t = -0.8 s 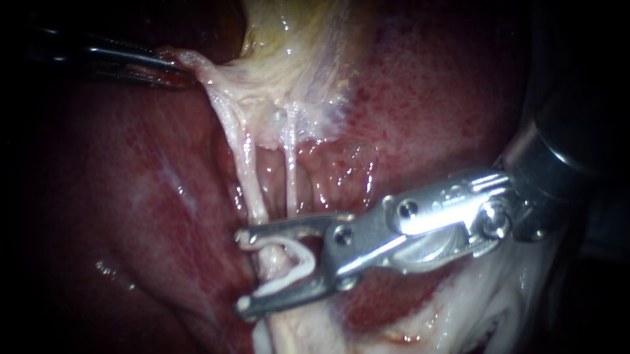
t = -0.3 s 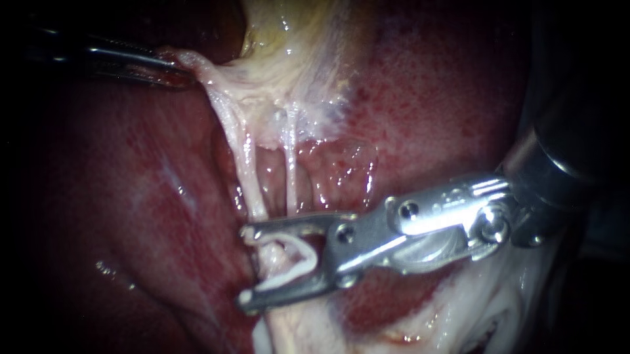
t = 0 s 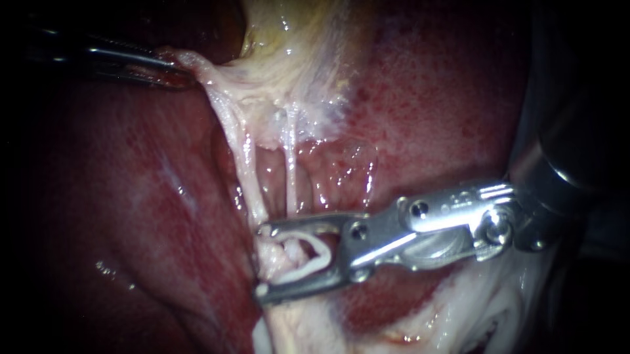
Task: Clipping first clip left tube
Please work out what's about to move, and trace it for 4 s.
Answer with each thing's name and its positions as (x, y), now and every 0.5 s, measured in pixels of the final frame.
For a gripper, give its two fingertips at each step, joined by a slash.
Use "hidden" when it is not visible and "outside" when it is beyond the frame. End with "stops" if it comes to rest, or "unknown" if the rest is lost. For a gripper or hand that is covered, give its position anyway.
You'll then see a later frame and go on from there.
white surgical clip: (296, 258) (300, 253) (300, 250) (289, 253) (271, 265) (256, 282) (250, 286) (249, 280) (249, 275)
thick pale tube (cystic duct): (248, 182) (248, 182) (248, 182) (248, 182) (246, 187) (240, 199) (238, 202) (241, 198) (242, 196)
right gripper: (260, 231)/(259, 295) (270, 227)/(262, 288) (275, 225)/(263, 283) (262, 230)/(254, 285) (238, 243)/(235, 298) (219, 260)/(216, 317) (211, 268)/(207, 315) (209, 270)/(207, 298) (208, 272)/(207, 285)

